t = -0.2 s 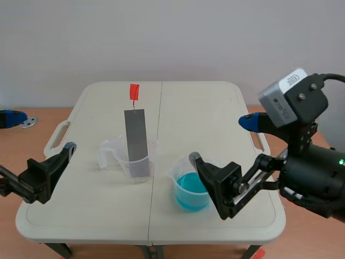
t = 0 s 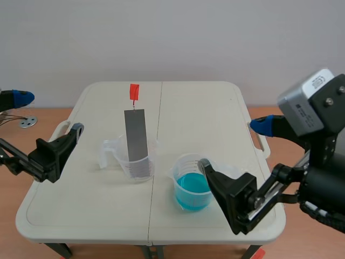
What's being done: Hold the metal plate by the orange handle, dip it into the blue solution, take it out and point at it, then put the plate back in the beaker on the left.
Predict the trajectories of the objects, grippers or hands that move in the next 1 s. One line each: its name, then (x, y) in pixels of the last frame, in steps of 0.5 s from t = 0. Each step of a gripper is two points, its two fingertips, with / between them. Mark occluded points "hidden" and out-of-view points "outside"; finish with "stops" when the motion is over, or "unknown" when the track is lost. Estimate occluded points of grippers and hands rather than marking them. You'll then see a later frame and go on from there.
robot's left gripper: (32, 103)/(77, 127) (48, 55)/(94, 91) (63, 63)/(105, 99)
robot's right gripper: (208, 160)/(256, 127) (219, 176)/(267, 139) (219, 180)/(267, 142)

